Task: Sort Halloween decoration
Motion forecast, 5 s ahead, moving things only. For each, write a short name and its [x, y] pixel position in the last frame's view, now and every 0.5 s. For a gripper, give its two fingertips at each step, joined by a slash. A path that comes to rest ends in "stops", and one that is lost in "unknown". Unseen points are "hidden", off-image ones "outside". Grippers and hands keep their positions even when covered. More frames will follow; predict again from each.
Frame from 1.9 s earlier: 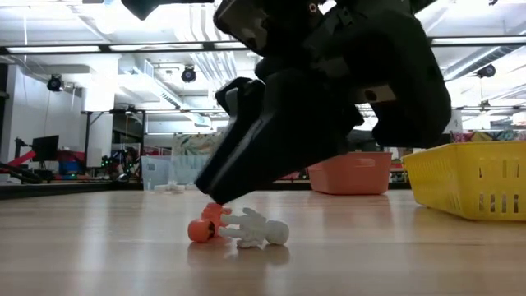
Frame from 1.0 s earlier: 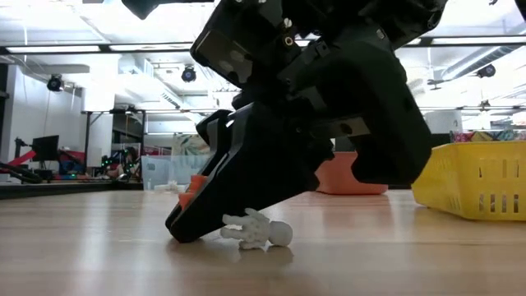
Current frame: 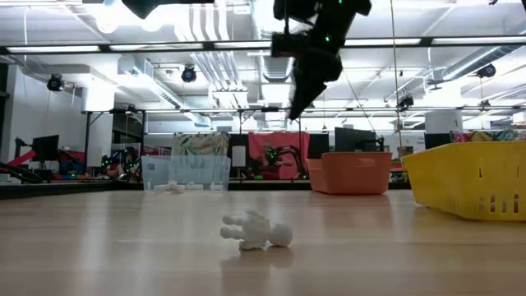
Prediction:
white skeleton figurine: [256, 230] [256, 230] [256, 230] [256, 230] [256, 230] [256, 230] [257, 230] [257, 229] [258, 227] [262, 220] [258, 187]
robot's left gripper: outside outside outside outside [204, 6]/outside [228, 14]/outside [237, 121]/[232, 112] [267, 201]/[265, 205] [258, 231]/[258, 238] [258, 235]/[259, 237] [260, 195]/[260, 195]
robot's right gripper: [291, 119]/[290, 118] [340, 150]/[342, 151] [340, 151]/[346, 151] [333, 132]/[339, 133] [308, 55]/[310, 61] [360, 9]/[356, 18] [389, 6]/[382, 17] [386, 13]/[380, 22] stops

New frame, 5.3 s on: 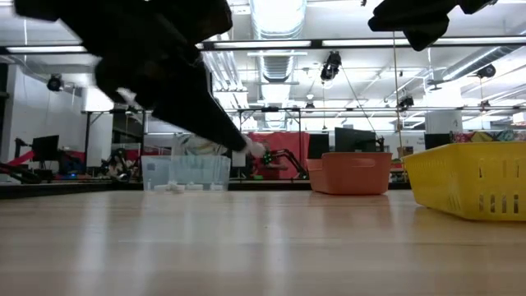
white skeleton figurine: [248, 146] [205, 123] [184, 154] [187, 179] [190, 187] stops
robot's left gripper: [244, 150]/[244, 150] [197, 117]/[197, 117] [181, 149]/[182, 149] [187, 147]/[191, 148] [189, 90]/[187, 88] [148, 46]/[146, 44] [129, 41]/[127, 38] [131, 65]/[128, 62] [139, 95]/[138, 93] [141, 105]/[139, 104] [141, 111]/[140, 110]
robot's right gripper: [376, 18]/[372, 25] [370, 18]/[367, 26] [360, 25]/[358, 31] [365, 40]/[362, 44] [354, 65]/[352, 67] [378, 67]/[377, 69] [403, 70]/[402, 72] [414, 85]/[413, 86] [413, 90]/[411, 91] stops

